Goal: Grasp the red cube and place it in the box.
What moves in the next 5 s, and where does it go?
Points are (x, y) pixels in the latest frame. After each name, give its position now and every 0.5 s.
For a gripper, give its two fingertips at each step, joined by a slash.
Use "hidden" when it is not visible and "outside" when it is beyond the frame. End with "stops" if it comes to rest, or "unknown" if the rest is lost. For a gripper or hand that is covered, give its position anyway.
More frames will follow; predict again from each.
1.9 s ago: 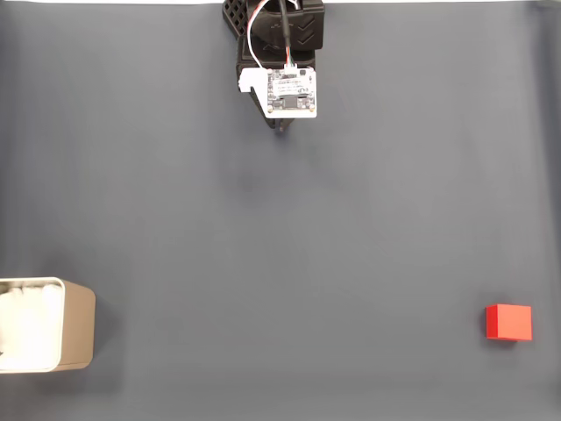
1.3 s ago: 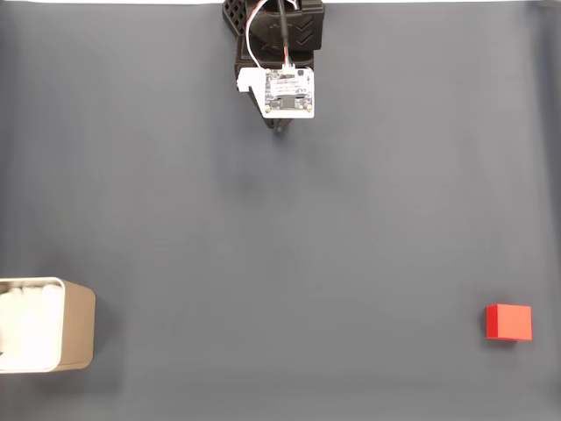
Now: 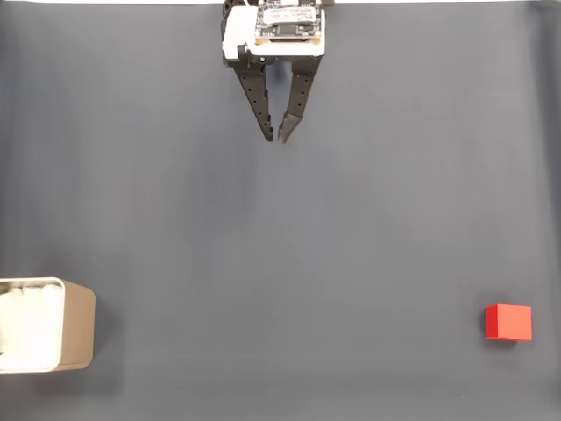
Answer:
black robot gripper: (270, 140)/(282, 142) (278, 164)/(290, 165) (295, 185)/(307, 186) (366, 195)/(378, 192) (421, 209)/(433, 205) (449, 233)/(476, 219) (457, 256)/(509, 222) (474, 280)/(527, 241) (485, 299)/(537, 259) (488, 310)/(539, 271) (490, 322)/(541, 284)

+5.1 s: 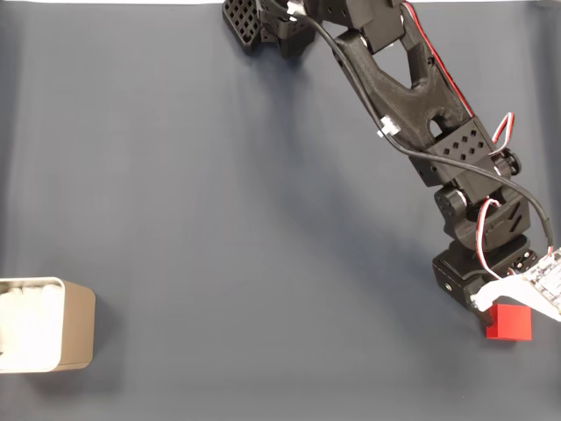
red cube: (509, 322) (511, 322) (522, 321) (532, 314) (531, 313) (528, 310) (536, 300) (496, 307) (424, 320) (322, 338) (228, 337)
black robot gripper: (491, 325)/(542, 287) (491, 333)/(540, 296) (507, 338)/(550, 299) (518, 332)/(550, 300) (515, 327)/(544, 301) (510, 324)/(541, 298) (517, 316)/(549, 289) (474, 322)/(514, 296) (400, 332)/(448, 315) (298, 346)/(349, 345) (204, 340)/(257, 351)

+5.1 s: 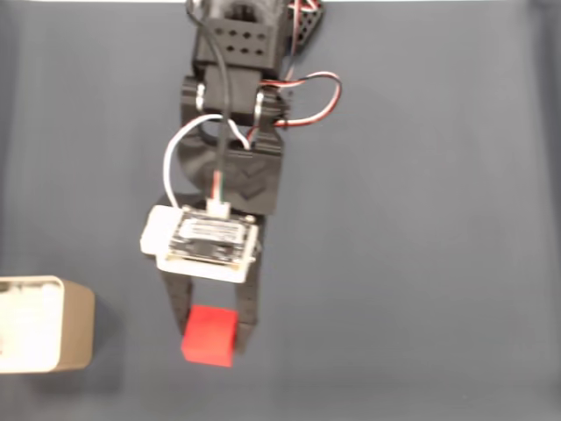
red cube: (209, 336) (129, 321) (84, 323) (40, 326) (13, 322) (4, 318) (19, 315) (43, 315) (28, 317) stops
black robot gripper: (186, 338)/(239, 351) (105, 319)/(159, 343) (63, 318)/(111, 347) (21, 316)/(64, 352) (0, 310)/(33, 348) (0, 304)/(22, 343) (0, 302)/(41, 344) (0, 303)/(83, 348) (0, 303)/(112, 345) (0, 303)/(97, 343) (70, 308)/(107, 329)

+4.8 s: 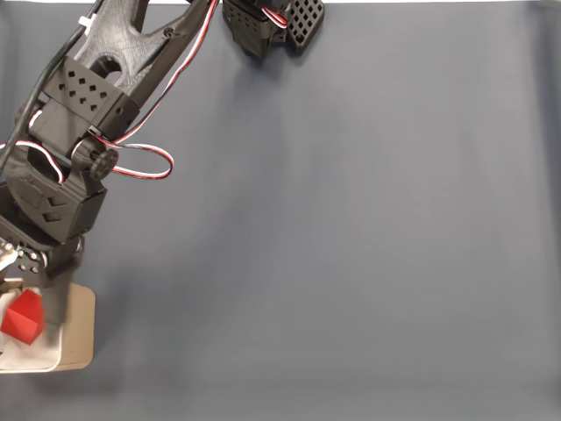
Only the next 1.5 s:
black robot gripper: (0, 303)/(53, 337) (175, 315)/(188, 318) (274, 210)/(286, 210) (274, 152)/(281, 153)

